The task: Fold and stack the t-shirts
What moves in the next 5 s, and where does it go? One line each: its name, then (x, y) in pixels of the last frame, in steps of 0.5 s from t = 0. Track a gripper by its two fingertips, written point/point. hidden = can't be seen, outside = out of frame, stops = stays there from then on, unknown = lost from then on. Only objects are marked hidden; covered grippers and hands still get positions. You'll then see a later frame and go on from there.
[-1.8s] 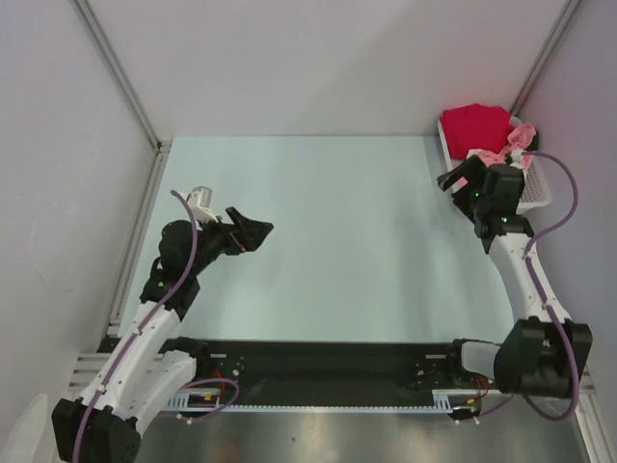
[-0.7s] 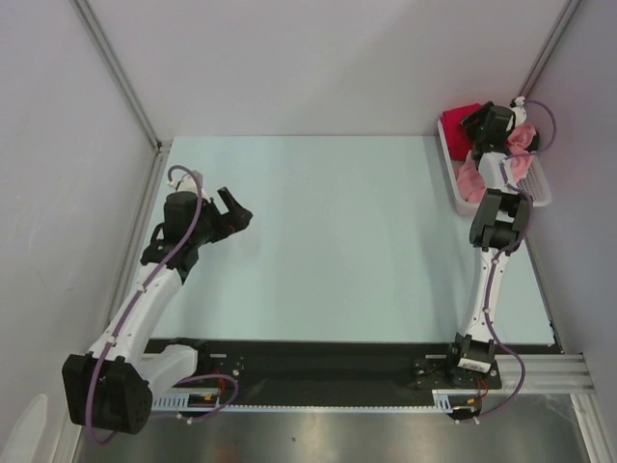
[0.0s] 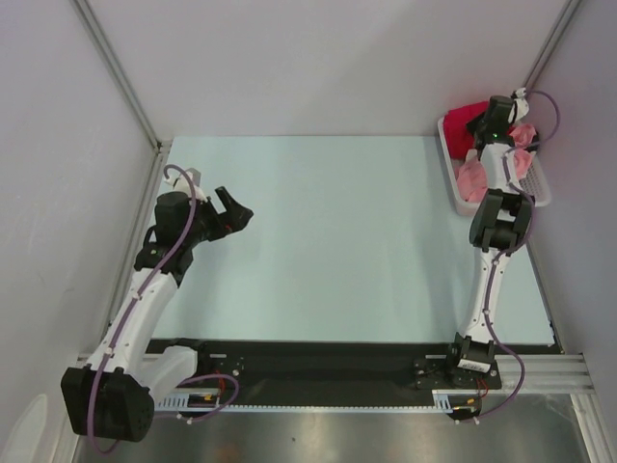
red t-shirt: (475, 127) (408, 167) (353, 213) (349, 269) (324, 269) (324, 269) (324, 269) (324, 269) (324, 269) (330, 255) (337, 230)
robot's left gripper: (224, 221)/(250, 212) (238, 218)/(259, 205) (245, 253)/(258, 234) (245, 224)/(262, 215) (251, 234)/(270, 227) (283, 280)/(297, 278) (295, 307)/(311, 301) (299, 308)/(313, 300) (300, 300)/(300, 300) (281, 261)/(281, 261) (225, 206)/(225, 206)
robot's right gripper: (472, 123)/(472, 123) (473, 60)/(473, 60) (372, 179)/(372, 179) (381, 207)/(381, 207) (328, 235)/(342, 235) (370, 283)/(387, 289) (373, 283)/(392, 290) (374, 294)/(392, 301) (373, 298)/(388, 304) (391, 261)/(391, 261) (435, 170)/(435, 170)

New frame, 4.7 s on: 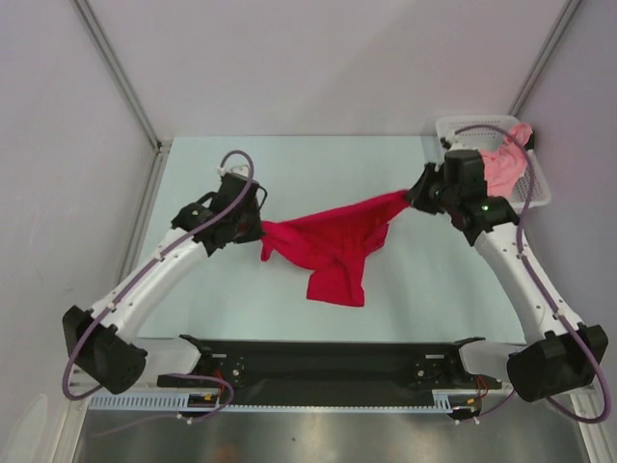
red t-shirt: (335, 243) (339, 219) (368, 259) (326, 247) (318, 240) stops
robot's left gripper: (259, 232)/(259, 232) (205, 207)/(205, 207) (189, 205)/(189, 205) (193, 202)/(195, 202) (182, 235)/(206, 227) (189, 292)/(202, 275) (195, 286)/(202, 274) (197, 287)/(202, 277) (196, 277)/(196, 277) (196, 269)/(196, 269) (196, 268)/(196, 268)
robot's right gripper: (407, 197)/(407, 197) (453, 176)/(453, 176) (486, 168)/(486, 168) (403, 184)/(407, 185) (410, 212)/(436, 218) (401, 259)/(420, 267) (405, 261)/(423, 269) (409, 266)/(426, 274) (421, 277)/(431, 285) (416, 293)/(426, 299) (417, 295)/(427, 301)

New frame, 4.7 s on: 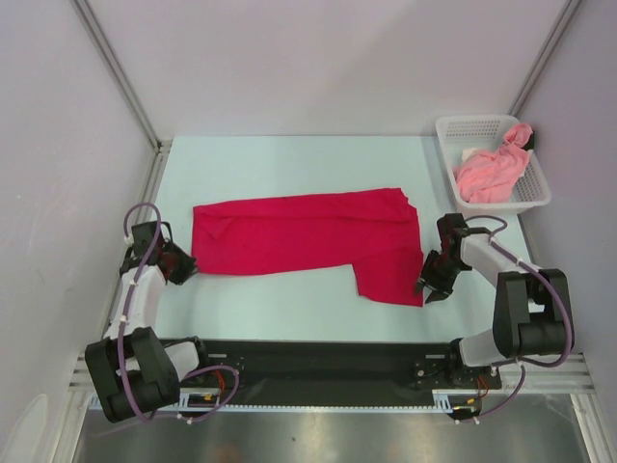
red t-shirt: (317, 237) (318, 236) (317, 227) (330, 192) (326, 216) (320, 248) (331, 233) (334, 231) (334, 234) stops
robot's left gripper: (197, 269)/(197, 269) (195, 267)/(195, 267) (197, 244)/(197, 244) (176, 115)/(176, 115) (73, 115)/(73, 115) (197, 111)/(197, 111) (230, 158)/(230, 158) (231, 161)/(231, 161) (232, 169)/(232, 169) (231, 175)/(231, 175) (227, 182)/(227, 182)
robot's right gripper: (416, 294)/(426, 300) (417, 297)/(424, 301) (424, 261)/(424, 261) (478, 144)/(478, 144) (584, 142)/(584, 142) (478, 93)/(478, 93) (440, 146)/(440, 146) (437, 166)/(437, 166) (446, 180)/(446, 180) (441, 199)/(441, 199) (440, 205)/(440, 205)

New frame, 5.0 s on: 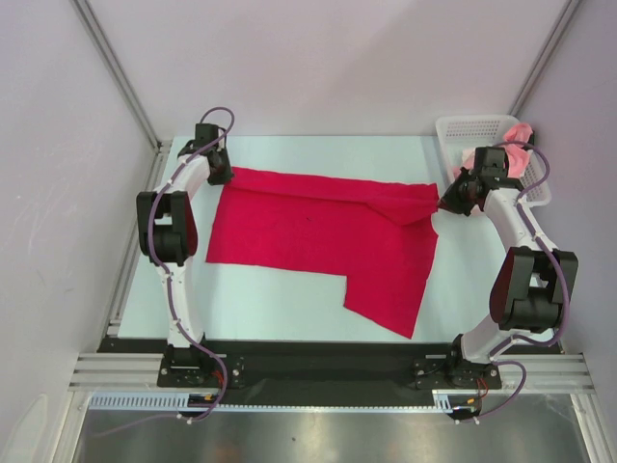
red t-shirt: (333, 236) (333, 236) (333, 236) (333, 236) (333, 236) (330, 237) (318, 241) stops
robot's left gripper: (227, 182)/(227, 182) (227, 182)/(227, 182) (225, 184)/(228, 183) (197, 207)/(209, 202) (206, 263)/(220, 252) (206, 260)/(206, 260) (187, 272)/(189, 269) (230, 243)/(239, 238) (265, 252)/(273, 250) (266, 246)/(276, 243) (266, 248)/(276, 245)
robot's right gripper: (440, 205)/(440, 205) (439, 209)/(439, 209) (438, 218)/(439, 219) (432, 236)/(444, 243) (409, 267)/(424, 275) (409, 261)/(425, 270) (400, 252)/(415, 259) (370, 238)/(380, 240) (368, 238)/(369, 238) (381, 210)/(383, 210) (388, 189)/(395, 191)

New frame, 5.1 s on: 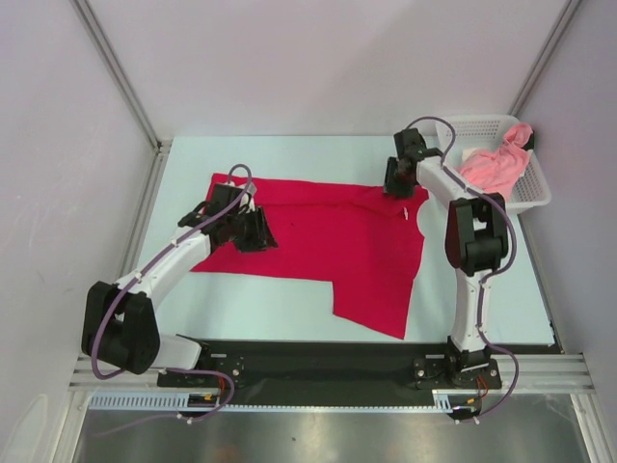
robot's left gripper: (266, 248)/(276, 246) (267, 251)/(276, 248) (265, 249)/(278, 246) (264, 251)/(278, 247) (265, 252)/(279, 248) (265, 252)/(279, 248) (265, 252)/(279, 248) (268, 251)/(282, 246) (298, 249)/(311, 245) (345, 225)/(361, 220) (345, 228)/(359, 223)
robot's right gripper: (386, 197)/(396, 199) (388, 217)/(393, 219) (383, 216)/(389, 218) (384, 190)/(392, 194) (382, 203)/(391, 211) (379, 198)/(384, 203) (380, 200)/(380, 200) (368, 226)/(368, 226) (373, 214)/(385, 227) (409, 206)/(423, 218) (404, 206)/(416, 216)

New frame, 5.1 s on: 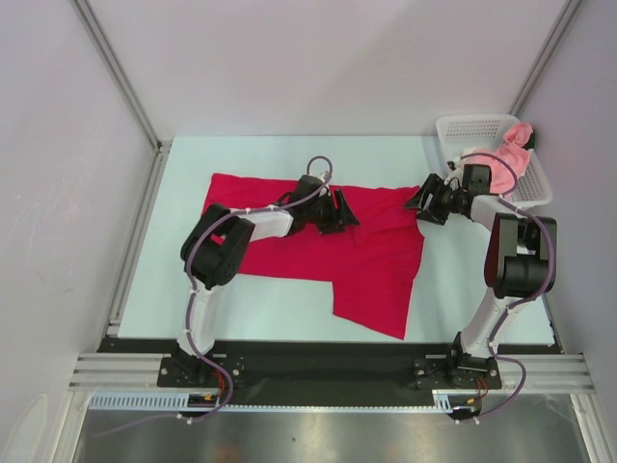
robot's left gripper: (345, 229)/(359, 224) (357, 235)/(368, 230) (365, 229)/(368, 228) (362, 219)/(362, 219) (361, 221)/(361, 221) (360, 214)/(360, 214) (359, 205)/(359, 205) (358, 207)/(358, 207) (358, 214)/(359, 213) (356, 218)/(359, 216) (351, 229)/(359, 224)
robot's right gripper: (403, 207)/(416, 216) (404, 213)/(419, 221) (404, 210)/(413, 215) (405, 207)/(405, 207) (405, 207)/(405, 207) (411, 207)/(417, 213) (407, 222)/(417, 228) (402, 229)/(406, 232) (398, 179)/(407, 187) (407, 209)/(417, 215) (401, 214)/(412, 219)

